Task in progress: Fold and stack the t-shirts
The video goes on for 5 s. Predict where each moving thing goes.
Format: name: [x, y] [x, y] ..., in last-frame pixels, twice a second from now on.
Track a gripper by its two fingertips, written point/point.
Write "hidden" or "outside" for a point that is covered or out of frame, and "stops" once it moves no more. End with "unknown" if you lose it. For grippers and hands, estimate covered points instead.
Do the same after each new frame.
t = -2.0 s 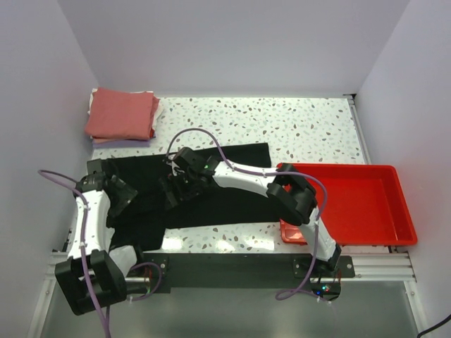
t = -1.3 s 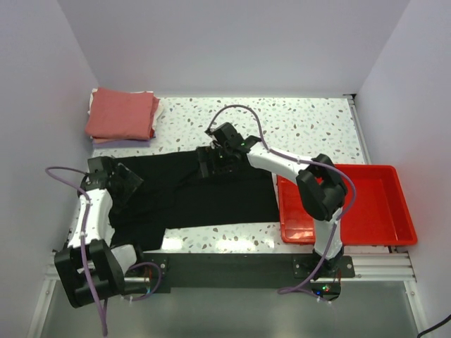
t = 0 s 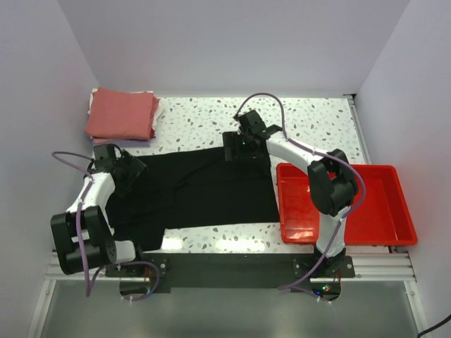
robot's left gripper: [132, 188]/[146, 170] [134, 173]/[147, 156] [131, 172]/[145, 155] [120, 176]/[135, 156] [143, 217]/[160, 198] [141, 233]/[154, 212] [146, 233]/[156, 214] [147, 228]/[150, 222] [149, 224]/[149, 224] [149, 219]/[149, 219] [148, 218]/[148, 218]
robot's right gripper: [224, 161]/[245, 159] [233, 161]/[254, 159] [237, 156]/[258, 155] [243, 147]/[265, 146] [253, 166]/[275, 164] [252, 168]/[275, 166] [253, 171]/[275, 169] [252, 172]/[275, 171] [251, 179]/[274, 175] [250, 224]/[267, 212] [257, 226]/[267, 219]

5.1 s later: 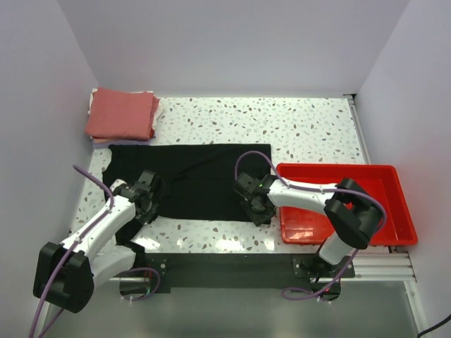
black t-shirt: [185, 184] [185, 184] [183, 179] [184, 175] [185, 174] stops
robot's left gripper: [147, 217]/[147, 217] [147, 210]/[147, 210] [147, 197]/[147, 197] [146, 186]/[146, 186] [149, 179]/[149, 179] [148, 177]/[154, 173] [139, 170]/[158, 155] [139, 219]/[152, 202] [148, 216]/[149, 215] [141, 197]/[141, 197] [129, 177]/[129, 177]
robot's right gripper: [259, 224]/[265, 220] [264, 215]/[264, 214] [264, 199]/[264, 199] [261, 191]/[262, 191] [261, 188]/[262, 187] [255, 184]/[266, 180] [243, 175]/[265, 167] [240, 182]/[261, 174] [240, 182]/[261, 174] stops

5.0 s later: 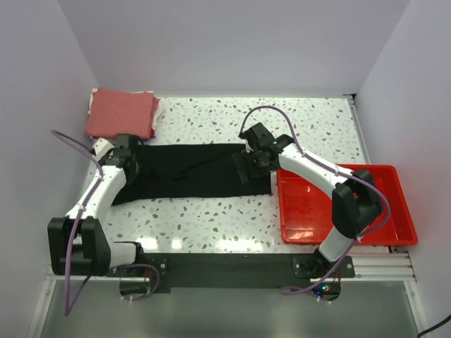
black t-shirt: [187, 173] [187, 173] [187, 173] [188, 173] [189, 174] [193, 186] [213, 202] [216, 193] [215, 181] [214, 177] [214, 177]
robot's left gripper: [128, 176]/[129, 175] [125, 177]/[141, 161] [126, 173]/[143, 155] [136, 180]/[152, 164] [136, 180]/[152, 164] [139, 180]/[157, 166] [178, 178]/[200, 171] [204, 150]/[225, 149] [207, 130]/[227, 133] [212, 124]/[230, 130] [197, 119]/[220, 121]
robot's right gripper: [243, 181]/[265, 172] [244, 181]/[266, 173] [243, 181]/[265, 173] [226, 166]/[246, 157] [229, 175]/[249, 168] [236, 203]/[256, 194] [242, 259]/[259, 243] [228, 268]/[244, 249] [200, 257]/[215, 238] [198, 244]/[213, 225] [223, 217]/[243, 205]

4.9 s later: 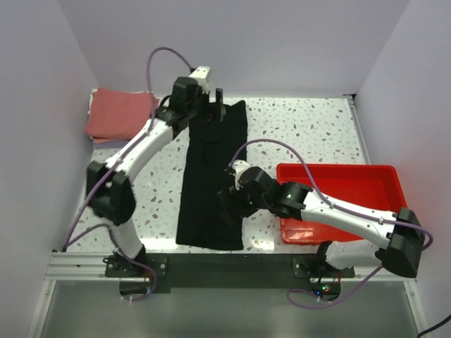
black t-shirt: [214, 177] [214, 177] [214, 177] [214, 177] [214, 179] [214, 178] [215, 169] [216, 160] [216, 153] [216, 150] [216, 148]
robot's left gripper: [203, 108]/[225, 112] [173, 208]/[196, 203] [169, 243]/[183, 236] [179, 242]/[182, 240] [182, 241]/[182, 241] [181, 246]/[181, 246] [189, 227]/[189, 227] [195, 181]/[195, 181] [195, 154]/[195, 154] [196, 147]/[196, 147] [195, 146]/[195, 146]
robot's right gripper: [220, 217]/[240, 204] [233, 231]/[253, 221] [230, 239]/[249, 233] [231, 244]/[247, 240] [239, 248]/[240, 248] [240, 255]/[241, 255] [241, 238]/[241, 238] [235, 188]/[235, 188] [239, 161]/[239, 161] [239, 153]/[240, 153] [240, 151]/[240, 151]

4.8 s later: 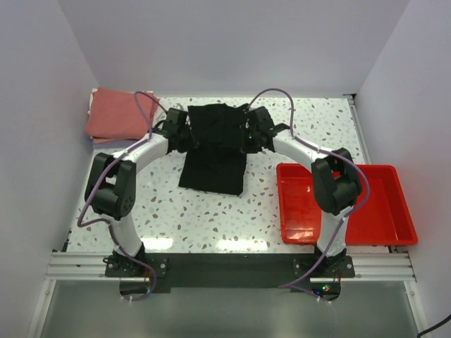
robot's left gripper: [195, 146]/[195, 146] [188, 145]/[200, 140] [179, 153]/[199, 144] [160, 190]/[181, 178] [158, 190]/[179, 178] [168, 184]/[187, 173] [189, 171]/[206, 162] [192, 170]/[208, 162] [188, 171]/[205, 163] [172, 164]/[192, 156] [167, 179]/[182, 171]
robot's right gripper: [240, 152]/[240, 152] [238, 148]/[243, 148] [227, 150]/[246, 151] [186, 165]/[201, 162] [184, 148]/[198, 146] [185, 146]/[198, 146] [197, 147]/[210, 147] [210, 147]/[223, 150] [219, 138]/[231, 142] [228, 129]/[243, 130] [229, 180]/[248, 176]

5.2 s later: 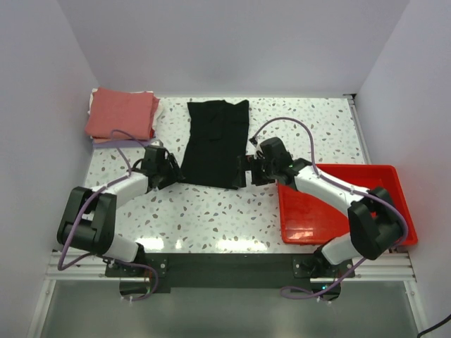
black t-shirt: [214, 144] [212, 148] [209, 152] [207, 156] [207, 156] [208, 166] [208, 185] [208, 191] [207, 188] [206, 183] [208, 178]
robot's left gripper: [172, 182]/[184, 176] [181, 176]/[181, 175] [178, 190]/[178, 190] [177, 193]/[177, 193] [176, 194]/[176, 194] [172, 197]/[172, 197] [160, 190]/[160, 190] [160, 185]/[160, 185] [168, 169]/[168, 169] [175, 155]/[175, 155] [184, 145]/[184, 145]
robot's right gripper: [233, 183]/[253, 180] [237, 187]/[256, 184] [231, 198]/[251, 192] [229, 202]/[241, 198] [230, 201]/[235, 200] [231, 204]/[231, 204] [230, 225]/[231, 225] [230, 224]/[230, 224] [233, 201]/[233, 201] [235, 182]/[235, 182] [238, 171]/[238, 171]

